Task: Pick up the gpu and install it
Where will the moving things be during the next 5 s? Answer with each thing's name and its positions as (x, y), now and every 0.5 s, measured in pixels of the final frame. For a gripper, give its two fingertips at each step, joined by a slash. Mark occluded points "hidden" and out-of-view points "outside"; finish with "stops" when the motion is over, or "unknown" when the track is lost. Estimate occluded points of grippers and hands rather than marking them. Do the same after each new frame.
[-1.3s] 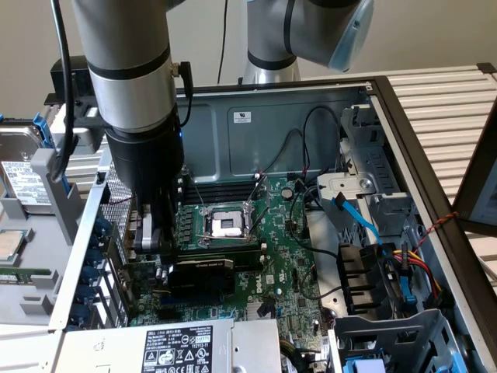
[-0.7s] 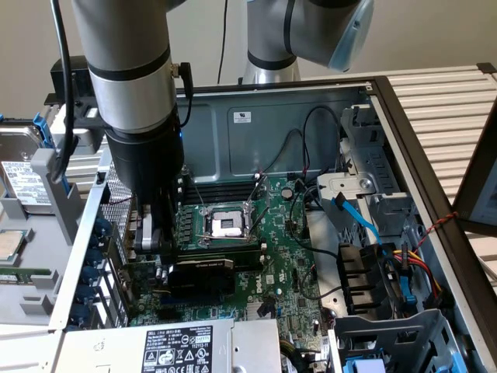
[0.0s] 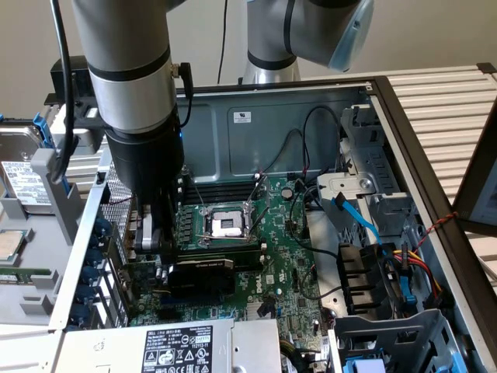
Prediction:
black robot gripper: (168, 264)/(169, 258) (168, 264)/(169, 258) (168, 264)/(169, 258) (169, 264)/(170, 258) (171, 264)/(172, 258) (175, 264)/(176, 258) (184, 264)/(185, 258) (192, 264)/(193, 257) (201, 264)/(202, 258) (205, 265)/(206, 258) (207, 265)/(207, 258)

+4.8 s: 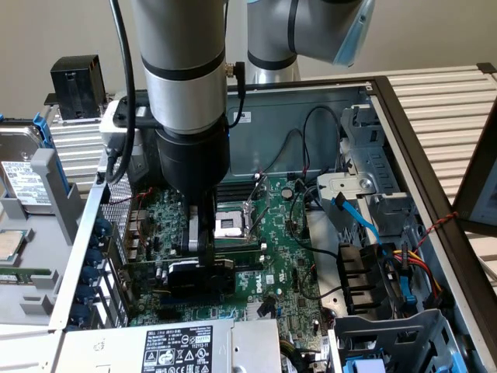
black robot gripper: (207, 265)/(207, 259) (207, 264)/(207, 258) (206, 263)/(207, 257) (205, 262)/(206, 255) (203, 260)/(204, 254) (203, 260)/(203, 254) (203, 261)/(203, 255) (203, 261)/(203, 255) (202, 258)/(203, 252) (200, 253)/(201, 247) (188, 255)/(189, 249)

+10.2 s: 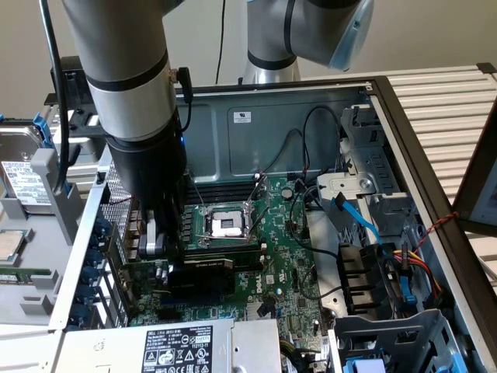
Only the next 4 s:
black robot gripper: (176, 264)/(177, 258) (176, 264)/(177, 258) (175, 265)/(176, 259) (175, 264)/(176, 258) (177, 261)/(178, 255) (182, 254)/(183, 248) (190, 254)/(190, 248) (199, 254)/(200, 248) (207, 253)/(207, 247)

